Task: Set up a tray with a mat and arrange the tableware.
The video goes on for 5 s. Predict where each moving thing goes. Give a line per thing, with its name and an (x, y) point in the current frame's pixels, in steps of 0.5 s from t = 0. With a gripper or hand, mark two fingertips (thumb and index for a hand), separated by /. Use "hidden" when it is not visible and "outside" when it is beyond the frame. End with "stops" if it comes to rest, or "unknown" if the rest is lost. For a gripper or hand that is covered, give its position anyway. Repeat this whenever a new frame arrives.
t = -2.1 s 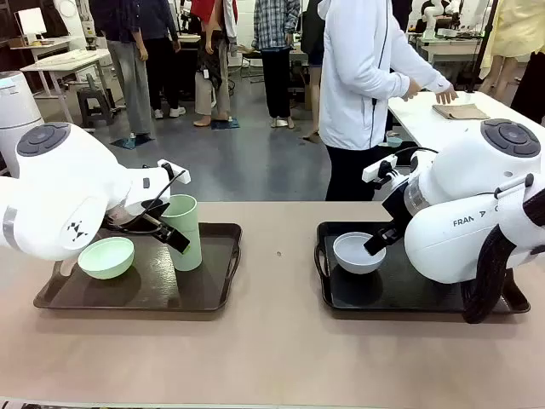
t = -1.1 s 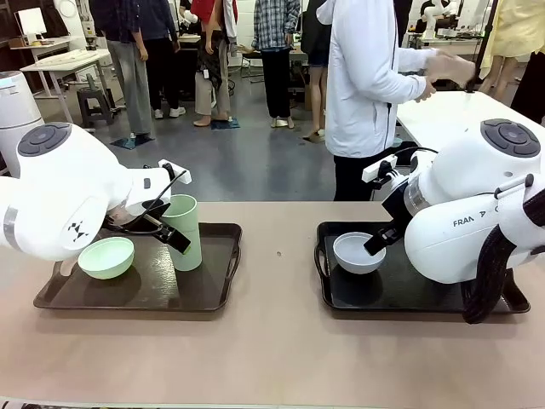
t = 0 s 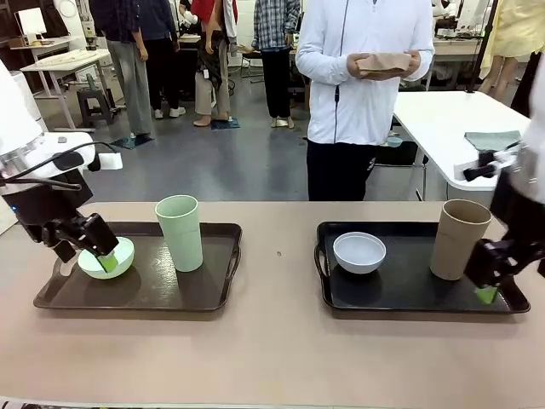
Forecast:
beige cloth mat: (383, 65) (378, 79) (373, 92) (403, 117) (430, 130) (432, 131) (427, 130) (402, 132) (393, 125) (389, 124) (385, 124)
hand on the left: (370, 55)/(364, 75) (363, 68)/(360, 88) (356, 81)/(355, 101) (385, 99)/(384, 119) (414, 112)/(408, 132) (416, 117)/(407, 136) (407, 115)/(399, 135) (397, 106)/(389, 119) (405, 81)/(400, 98) (403, 80)/(399, 96) (397, 86)/(394, 98)
hand on the right: (406, 53)/(400, 72) (401, 62)/(398, 81) (396, 71)/(396, 89) (428, 96)/(433, 112) (452, 111)/(459, 126) (455, 109)/(463, 126) (453, 105)/(462, 125) (439, 130)/(440, 142) (417, 83)/(417, 110) (410, 76)/(410, 100) (406, 85)/(407, 99)
robot's left gripper: (112, 267)/(74, 258) (123, 249)/(87, 245) (75, 183)/(75, 207) (39, 141)/(63, 172) (42, 146)/(63, 176) (40, 146)/(61, 176) (40, 146)/(62, 177) (40, 147)/(62, 177) (40, 147)/(61, 177) (68, 132)/(77, 160) (147, 99)/(119, 101)
robot's right gripper: (543, 279)/(484, 297) (508, 276)/(465, 286) outside outside outside outside outside outside outside outside outside

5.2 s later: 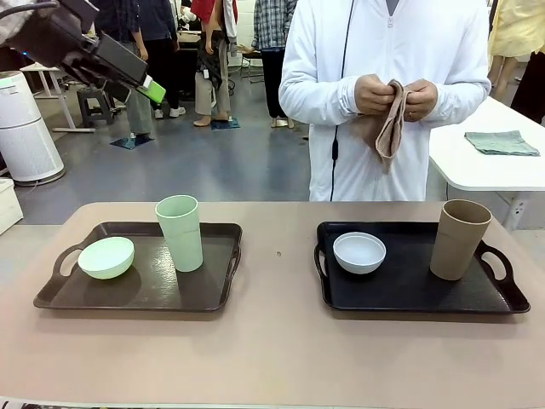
beige cloth mat: (383, 124) (383, 122) (360, 109) (358, 115) (373, 126) (383, 135) (381, 131) (383, 126) (392, 130) (396, 119) (389, 122)
tall brown cup: (459, 239) (459, 239) (459, 239) (459, 239) (459, 239) (459, 239) (459, 239) (459, 239) (455, 239) (448, 239) (447, 237)
hand on the left: (394, 88)/(393, 99) (349, 72)/(349, 80) (356, 24)/(351, 36) (394, 24)/(387, 36) (396, 44)/(391, 56) (397, 61)/(395, 73) (391, 60)/(391, 74) (381, 58)/(383, 74) (352, 43)/(355, 58) (330, 31)/(330, 44) (377, 33)/(372, 47)
hand on the right: (404, 88)/(405, 99) (462, 106)/(456, 118) (428, 124)/(408, 138) (396, 29)/(383, 40) (396, 43)/(393, 53) (397, 54)/(401, 64) (403, 59)/(406, 69) (413, 67)/(412, 78) (462, 71)/(456, 81) (492, 73)/(485, 81) (449, 56)/(442, 66)
robot's left gripper: (159, 98)/(128, 97) (192, 121)/(158, 125) (265, 149)/(221, 147) (310, 166)/(270, 169) (298, 161)/(256, 163) (329, 188)/(288, 190) (350, 211)/(311, 208) (363, 215)/(324, 212) (359, 236)/(321, 231) (354, 246)/(321, 241) (355, 249)/(331, 247)
robot's right gripper: outside outside outside (520, 210)/(543, 232) (525, 218)/outside (502, 223)/(528, 248) (479, 222)/(501, 248) (455, 220)/(473, 245) (450, 223)/(467, 248) (431, 238)/(449, 262) (432, 248)/(435, 253)

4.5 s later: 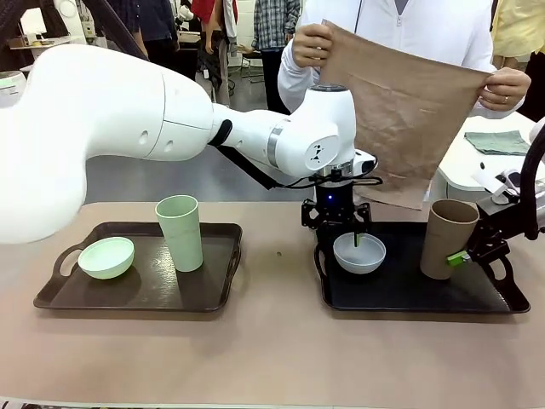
beige cloth mat: (396, 119) (389, 122) (386, 124) (399, 128) (399, 119) (400, 194) (417, 254) (427, 285) stops
pale blue-white bowl: (359, 252) (361, 253) (363, 253) (364, 252) (368, 222) (374, 183) (375, 179) stops
tall brown cup: (448, 239) (447, 237) (447, 236) (450, 234) (480, 198) (497, 183) stops
hand on the left: (330, 31)/(330, 44) (377, 33)/(372, 47) (403, 41)/(396, 55) (344, 73)/(339, 84) (309, 46)/(302, 58) (315, 170)/(310, 181) (330, 260)/(325, 272) (333, 298)/(330, 318) (315, 218)/(323, 229) (305, 159)/(312, 170) (314, 159)/(316, 172)
hand on the right: (492, 73)/(485, 81) (449, 56)/(442, 66) (423, 42)/(415, 54) (471, 43)/(462, 55) (495, 44)/(486, 56) outside (530, 262)/(537, 282) (537, 308)/(543, 324) outside outside (442, 115)/(437, 121)
robot's left gripper: (354, 246)/(321, 241) (355, 249)/(331, 247) (344, 255)/(339, 254) (342, 253)/(341, 253) (343, 227)/(341, 227) (347, 180)/(345, 180) stops
robot's right gripper: (431, 238)/(449, 262) (432, 248)/(435, 253) (434, 244)/(442, 256) (434, 238)/(449, 259) (459, 203)/(476, 227) (477, 185)/(500, 212) stops

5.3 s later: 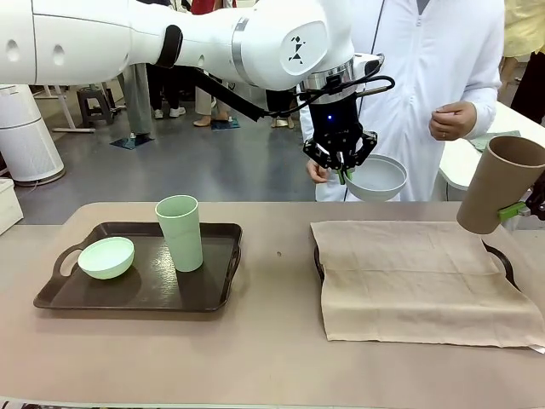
green cloth mat: (501, 143) (501, 143) (501, 143) (501, 143) (501, 143) (501, 143) (501, 139) (504, 121) hidden (455, 72) (400, 66)
pale blue-white bowl: (376, 177) (373, 183) (368, 204) (368, 224) (371, 236) (371, 251) stops
tall brown cup: (500, 183) (494, 194) (480, 218) (469, 234) (464, 241) stops
hand on the left: (323, 170)/(326, 181) (341, 151)/(346, 159) (387, 121)/(391, 130) (433, 119)/(430, 128) (459, 118)/(455, 127) outside outside outside (489, 83)/(491, 93) (447, 80)/(448, 95) (392, 63)/(385, 81)
hand on the right: (437, 109)/(432, 116) (427, 100)/(421, 108) (436, 92)/(431, 100) (430, 89)/(426, 96) (450, 110)/(450, 116) (496, 150)/(507, 154) (509, 142)/(519, 146) (510, 100)/(517, 108) (465, 73)/(474, 78) (453, 57)/(460, 64) (415, 49)/(408, 58)
robot's left gripper: (348, 182)/(346, 182) (348, 182)/(346, 182) (340, 215)/(338, 215) (343, 225)/(341, 225) (351, 242)/(349, 242) (360, 251)/(334, 249) (357, 252)/(335, 250) (350, 240)/(322, 239) (300, 191)/(269, 188) (195, 180)/(156, 172) (179, 184)/(138, 177)
robot's right gripper: (476, 188)/(499, 215) (476, 190)/(498, 216) (458, 228)/(477, 251) (453, 234)/(472, 256) (445, 244)/(465, 267) (447, 242)/(470, 268) (452, 242)/(474, 268) (488, 243)/(509, 267) (527, 196)/(531, 209) outside/(539, 171) outside

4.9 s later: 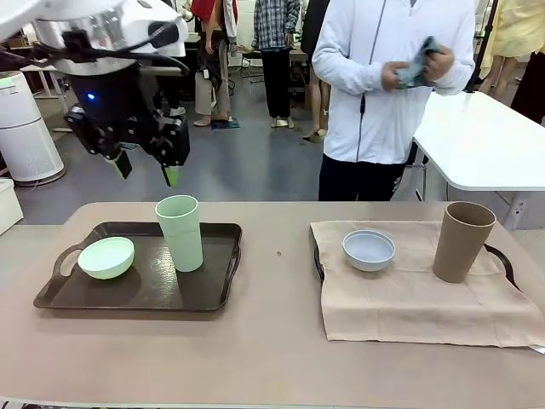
green cloth mat: (417, 66) (332, 66) (281, 73) (232, 94) (196, 110) (160, 116) (153, 120) (157, 121) (158, 123) (161, 116) (157, 118)
hand on the left: (408, 64)/(400, 82) (327, 58)/(324, 78) (274, 65)/(271, 78) outside (181, 100)/(186, 118) (136, 100)/(157, 122) (118, 103)/(138, 124) (124, 103)/(145, 125) (124, 104)/(144, 124) (124, 93)/(142, 113) (131, 84)/(143, 102)
hand on the right: (434, 49)/(427, 57) (340, 49)/(335, 60) (276, 55)/(269, 69) (224, 76)/(215, 88) (193, 89)/(189, 103) (170, 96)/(167, 110) (163, 93)/(153, 104) (167, 92)/(158, 103) (174, 95)/(169, 107) (189, 98)/(186, 111) (183, 108)/(180, 121)
robot's left gripper: (173, 181)/(131, 175) (186, 182)/(146, 175) (186, 181)/(145, 174) (148, 178)/(112, 183) (106, 197)/(82, 207) (95, 141)/(82, 166) (48, 91)/(66, 134) (71, 142)/(83, 185) (66, 129)/(80, 172) stops
robot's right gripper: outside outside outside outside/(540, 188) outside/(540, 176) (535, 206)/(533, 172) (529, 214)/(539, 169) (532, 192)/outside outside (538, 198)/outside (538, 198)/outside

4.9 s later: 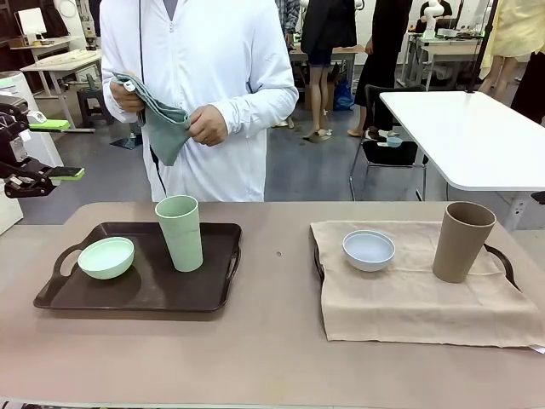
green cloth mat: (159, 119) (149, 112) (145, 113) (141, 114) (136, 115) (130, 109) (125, 105) (137, 116) (156, 128) (163, 134) (150, 134)
hand on the left: (129, 86)/(143, 104) (141, 77)/(144, 92) (127, 75)/(132, 91) (113, 74)/(120, 90) (82, 70)/(90, 86) (54, 58)/(64, 71) (52, 28)/(57, 42) (100, 29)/(97, 40) (143, 48)/(131, 54) (144, 51)/(135, 62) (139, 55)/(135, 68)
hand on the right: (191, 117)/(187, 130) (152, 74)/(149, 86) (157, 77)/(152, 88) (161, 80)/(156, 90) (175, 89)/(169, 100) (189, 104)/(183, 114) (192, 132)/(191, 142) (172, 95)/(167, 107) (153, 45)/(144, 57) (150, 52)/(147, 61) (146, 53)/(144, 61)
robot's left gripper: (67, 130)/(81, 173) (67, 130)/(81, 173) (87, 144)/(88, 180) (81, 171)/(53, 190) (51, 175)/(15, 183) (63, 192)/(28, 195) (79, 197)/(48, 199) (89, 212)/(59, 214) (99, 234)/(74, 235) (102, 235)/(76, 236) (100, 239)/(74, 240)
robot's right gripper: (538, 198)/outside (538, 198)/outside (508, 176)/(517, 131) (364, 143)/(340, 134) (327, 191)/(309, 199) (281, 204)/(276, 225) (232, 200)/(235, 223) (222, 216)/(223, 236) (206, 226)/(206, 244) (206, 230)/(205, 247) (199, 232)/(194, 248)

